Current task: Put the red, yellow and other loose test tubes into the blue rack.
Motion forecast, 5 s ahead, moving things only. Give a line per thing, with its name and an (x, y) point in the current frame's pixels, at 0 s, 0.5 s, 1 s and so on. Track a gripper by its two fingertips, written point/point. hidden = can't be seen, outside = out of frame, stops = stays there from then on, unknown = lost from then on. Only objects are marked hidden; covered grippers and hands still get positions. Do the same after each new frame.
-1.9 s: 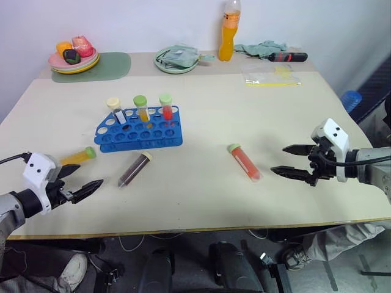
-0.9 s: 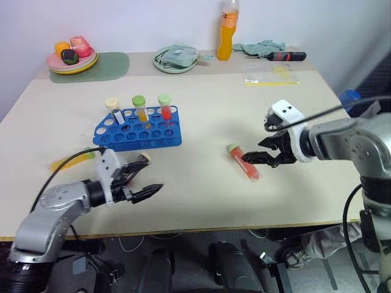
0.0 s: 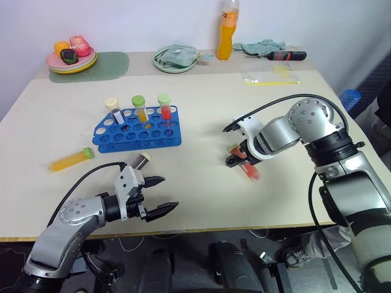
red test tube with pale green cap: (244, 162) (243, 162) (222, 146) (163, 101) (164, 115) (164, 116) (169, 124) (165, 127) (167, 126) (169, 126) (173, 125)
dark test tube with cream cap: (134, 170) (134, 170) (133, 170) (133, 170) (133, 170) (133, 170) (134, 170) (130, 171) (132, 170) (130, 170) (122, 132)
left gripper: (179, 203)/(166, 179) (178, 201)/(164, 176) (167, 194)/(152, 173) (143, 168)/(122, 153) (138, 169)/(117, 153) (143, 158)/(121, 145) (139, 156)/(117, 140) (132, 169)/(114, 152) (136, 176)/(118, 158) (135, 176)/(121, 161) (130, 135)/(115, 128)
right gripper: (227, 163)/(245, 150) (235, 158)/(245, 151) (213, 143)/(225, 136) (153, 97)/(168, 92) (155, 113)/(167, 107) (156, 114)/(168, 108) (156, 116)/(174, 98) (175, 151)/(183, 120) (173, 179)/(178, 145) (169, 188)/(174, 153) (171, 165)/(183, 140)

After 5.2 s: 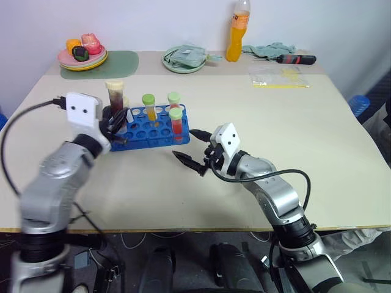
red test tube with pale green cap: (177, 125) (174, 125) (170, 125) stops
dark test tube with cream cap: (117, 106) (126, 127) (126, 153) (128, 171) (128, 169) stops
yellow test tube with green cap: hidden (76, 158) (73, 159) (71, 160) (72, 159) (73, 159) (71, 164) (65, 142) (149, 102) (147, 108) (146, 115)
left gripper: (127, 108)/(110, 106) (134, 129)/(119, 125) (132, 158)/(120, 149) (123, 176)/(111, 163) (87, 165)/(73, 146) (74, 161)/(62, 141) (78, 169)/(71, 156) (73, 144)/(63, 135) (159, 100)/(141, 97) (156, 105)/(140, 103) (153, 111)/(138, 110)

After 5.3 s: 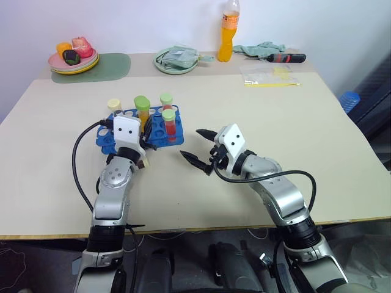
dark test tube with cream cap: (127, 168) (127, 168) (127, 168) (127, 168) (127, 168) (125, 168) (120, 172) (101, 112) (106, 112) (116, 120) (117, 123)
yellow test tube with green cap: (144, 119) (146, 119) (145, 122) (144, 125) (142, 128) stops
left gripper: (152, 115)/(136, 114) (154, 117)/(138, 115) (151, 119)/(136, 118) (142, 140)/(129, 130) (129, 169)/(119, 147) (127, 175)/(120, 153) (118, 180)/(113, 165) (108, 120)/(96, 113) (115, 113)/(100, 111) (125, 121)/(109, 119) (125, 124)/(109, 122)
right gripper: (180, 151)/(195, 131) (179, 151)/(195, 131) (179, 152)/(195, 132) (178, 153)/(194, 132) (177, 154)/(192, 131) (179, 155)/(195, 133) (179, 155)/(195, 133) (178, 167)/(191, 143) stops

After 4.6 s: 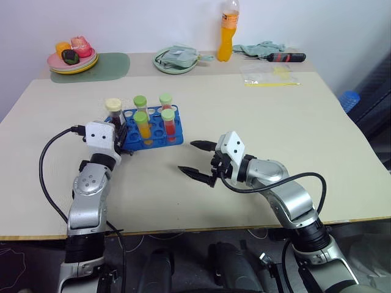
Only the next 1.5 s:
dark test tube with cream cap: (117, 121) (117, 123) (118, 121) (116, 132)
left gripper: (126, 122)/(110, 120) (125, 125)/(109, 122) (126, 124)/(111, 121) (136, 133)/(101, 129)

